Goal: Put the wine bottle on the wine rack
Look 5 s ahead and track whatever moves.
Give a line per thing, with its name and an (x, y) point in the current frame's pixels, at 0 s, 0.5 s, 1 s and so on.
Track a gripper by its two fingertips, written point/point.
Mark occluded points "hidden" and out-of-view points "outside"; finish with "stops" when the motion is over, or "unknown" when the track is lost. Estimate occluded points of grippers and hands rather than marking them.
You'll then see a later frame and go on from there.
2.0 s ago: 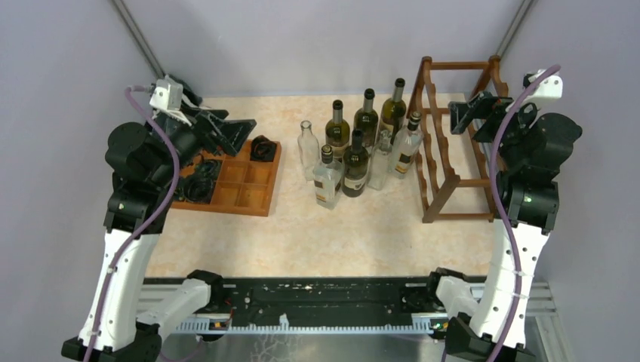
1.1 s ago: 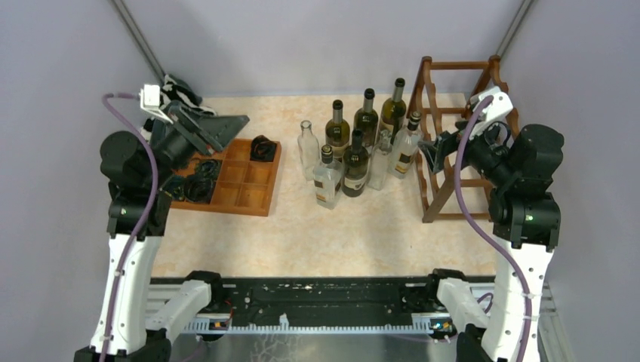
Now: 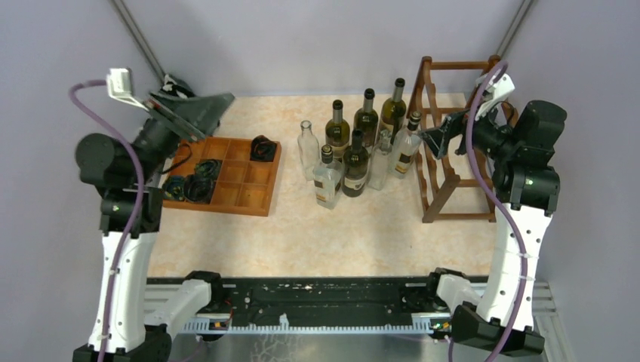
clear square bottle with black cap: (326, 179) (326, 179) (326, 179) (326, 179) (326, 179) (326, 179) (326, 179) (326, 179) (326, 179) (300, 176) (282, 150)
robot's left gripper: (228, 95)/(233, 95) (252, 133)/(267, 144) (300, 161)/(319, 180) (306, 160)/(327, 175) (311, 153)/(335, 163) (312, 149)/(338, 164) (315, 144)/(339, 159) (319, 149)/(338, 160) (326, 155)/(330, 158) (299, 156)/(306, 160) (268, 113)/(276, 116)
robot's right gripper: (421, 130)/(450, 115) (406, 143)/(432, 122) (405, 139)/(429, 120) (427, 128)/(459, 117) (429, 128)/(460, 120) (424, 124)/(453, 115) (410, 118)/(434, 107) (405, 118)/(429, 105) (404, 120)/(426, 107) stops

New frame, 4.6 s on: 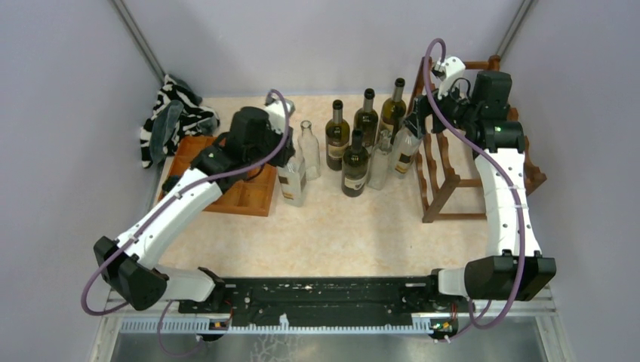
clear square bottle with black cap: (291, 175) (279, 141) (267, 106) (266, 101) stops
clear round unlabelled bottle: (309, 152) (309, 152) (309, 152) (309, 152) (309, 152) (309, 152) (310, 152) (304, 133) (293, 99) (291, 93) (291, 93)
robot's left gripper: (286, 147)/(293, 151) (266, 96)/(275, 98) (262, 78)/(270, 79) (257, 75)/(270, 76) (239, 63)/(268, 63) (275, 117)/(293, 126) (302, 126)/(316, 134) (307, 118)/(314, 123) (293, 72)/(301, 75) (286, 72)/(299, 75) (276, 55)/(298, 59)
robot's right gripper: (403, 121)/(425, 107) (401, 122)/(423, 108) (400, 123)/(421, 109) (399, 125)/(421, 111) (399, 126)/(421, 111) (384, 139)/(400, 118) (362, 143)/(376, 119) stops

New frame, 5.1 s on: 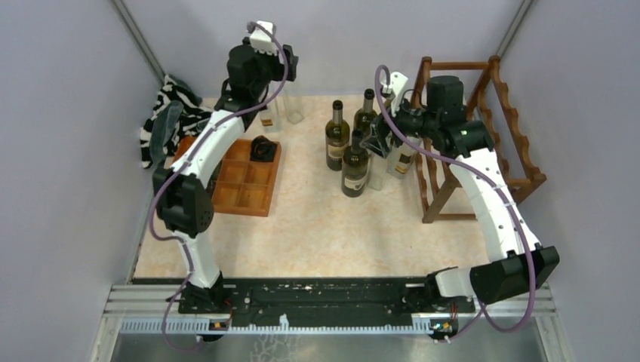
green wine bottle with silver neck: (338, 137) (338, 137) (338, 137) (337, 136) (335, 134) (298, 122) (292, 126) stops
dark wine bottle with black neck: (355, 166) (355, 166) (355, 166) (353, 167) (352, 165) (336, 134) (324, 112) (316, 102) stops
robot's left gripper: (273, 53)/(297, 58) (302, 102)/(318, 113) (331, 115)/(341, 128) (334, 108)/(344, 118) (338, 105)/(342, 109) (296, 95)/(302, 98) (288, 98)/(294, 101) (285, 102)/(291, 106) (285, 102)/(291, 106) (270, 92)/(293, 102) (266, 98)/(286, 110)
robot's right gripper: (360, 143)/(375, 119) (349, 149)/(365, 128) (347, 148)/(361, 131) (348, 144)/(353, 138) (346, 143)/(351, 136) (329, 110)/(335, 104) (316, 81)/(322, 77) (308, 79)/(315, 74) (302, 78)/(315, 68) (306, 70)/(327, 50) (344, 85)/(366, 65)

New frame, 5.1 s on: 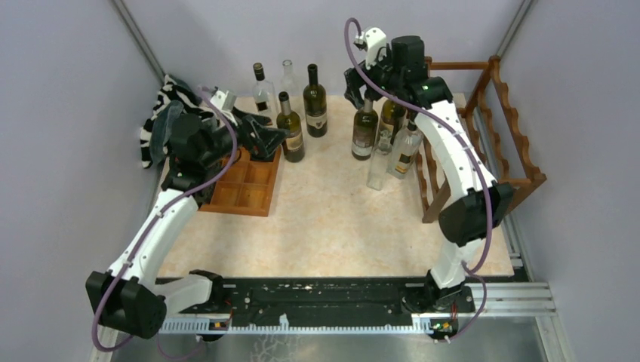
dark wine bottle with brown label: (365, 127) (365, 127) (361, 122) (348, 99) (344, 92) stops
clear square unlabelled bottle: (380, 162) (380, 162) (380, 162) (380, 162) (380, 162) (380, 162) (380, 162) (380, 162) (381, 161) (381, 160) (339, 169)
robot's left gripper: (269, 119)/(288, 130) (264, 147)/(283, 162) (247, 151)/(271, 165) (244, 151)/(269, 165) (245, 152)/(270, 166) (244, 152)/(269, 166) (290, 157)/(304, 171) (358, 139)/(376, 155) (374, 129)/(390, 143) (383, 134)/(388, 139) (343, 148)/(348, 154)
robot's right gripper: (346, 94)/(369, 77) (355, 101)/(373, 90) (356, 95)/(362, 91) (343, 71)/(350, 68) (332, 63)/(344, 57) (332, 61)/(357, 47) (386, 84)/(414, 65) (408, 110)/(433, 100) (408, 110)/(432, 100) (407, 114)/(429, 104) (399, 123)/(421, 112)

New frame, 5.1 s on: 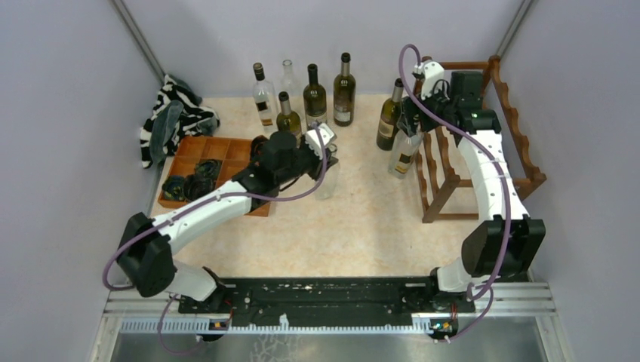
olive wine bottle with tan label: (392, 117) (392, 117) (392, 117) (392, 117) (392, 117) (392, 117) (392, 117) (392, 117) (389, 124) (376, 154) (361, 191)
clear square unlabelled bottle: (327, 172) (293, 167) (283, 163) stops
clear bottle with black-gold label: (405, 148) (403, 147) (394, 150) (352, 145) (324, 132) (317, 127) stops
robot's left gripper: (330, 151)/(335, 158) (291, 143)/(298, 147) (276, 138)/(284, 140) (267, 137)/(284, 141) (259, 135)/(282, 141) (249, 138)/(275, 147) (255, 164)/(279, 176) (251, 170)/(276, 182) (257, 173)/(280, 186) (281, 178)/(295, 197) (290, 181)/(298, 200)
robot's right gripper: (398, 124)/(419, 113) (396, 125)/(406, 119) (392, 124)/(398, 120) (344, 119)/(349, 114) (314, 103)/(319, 99) (304, 100)/(319, 85) (361, 79)/(382, 63) (381, 90)/(403, 79) (387, 92)/(394, 89) (369, 129)/(374, 123) (353, 171)/(357, 164)

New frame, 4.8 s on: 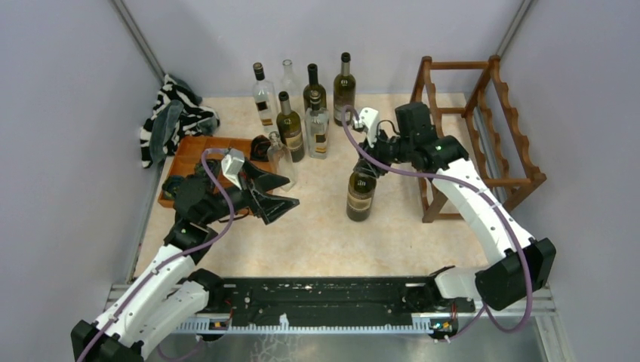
olive wine bottle with tan label: (362, 190) (360, 192) (360, 192) (360, 192) (360, 192) (345, 200) (335, 224) (337, 216) (342, 212) (348, 211) (359, 216)
robot's left gripper: (289, 180)/(298, 200) (293, 181)/(301, 200) (315, 182)/(326, 202) (347, 155)/(374, 172) (357, 160)/(374, 173) (344, 170)/(352, 175) (301, 188)/(305, 187) (294, 193)/(296, 190) (300, 191)/(302, 188) (305, 191)/(307, 188) (312, 207)/(319, 205)
robot's right gripper: (355, 168)/(359, 161) (349, 177)/(359, 154) (390, 140)/(410, 118) (411, 136)/(433, 123) (410, 134)/(432, 122) (403, 145)/(420, 131) (355, 193)/(361, 166) (334, 219)/(336, 191) (332, 226)/(336, 197) (339, 225)/(342, 202) (361, 228)/(358, 203)

